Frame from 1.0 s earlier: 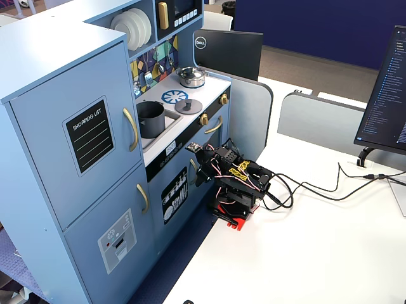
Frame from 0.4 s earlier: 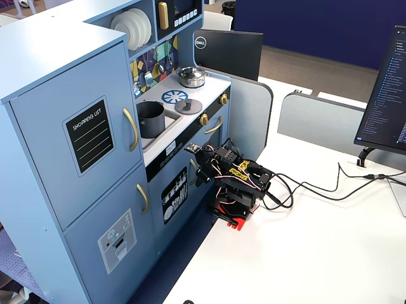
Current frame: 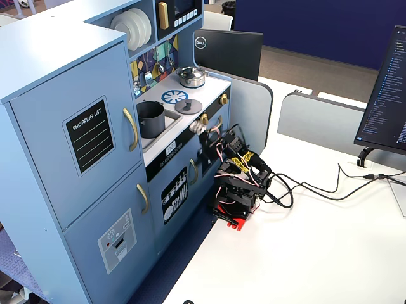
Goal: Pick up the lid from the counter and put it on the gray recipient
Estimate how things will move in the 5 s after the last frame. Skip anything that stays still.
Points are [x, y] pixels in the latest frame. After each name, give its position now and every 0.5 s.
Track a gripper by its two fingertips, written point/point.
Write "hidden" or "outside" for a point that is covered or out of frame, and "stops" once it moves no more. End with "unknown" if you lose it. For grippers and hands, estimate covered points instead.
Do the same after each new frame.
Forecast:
gray round lid: [188, 106] [188, 106] [188, 106] [188, 106] [188, 106] [188, 105] [186, 99] [175, 90] [158, 96] [150, 102] [149, 106]
black robot gripper: [196, 165]/[198, 163] [196, 112]/[198, 109] [185, 108]/[188, 106] [181, 107]/[190, 104] [180, 105]/[189, 103] [181, 105]/[186, 101] [181, 98]/[185, 95] [171, 89]/[175, 86] [154, 95]/[157, 92] [145, 101]/[149, 98] [143, 104]/[147, 102]

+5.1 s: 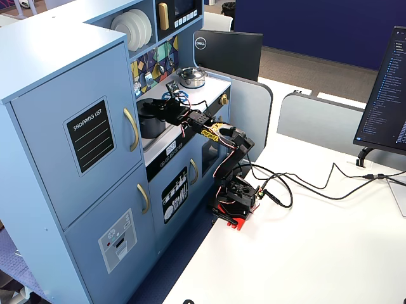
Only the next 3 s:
black robot gripper: [143, 105]/[147, 103] [141, 108]/[147, 104] [142, 115]/[153, 106] [170, 137]/[179, 129] [187, 170]/[193, 165] [191, 185]/[194, 182] [194, 188]/[196, 185]

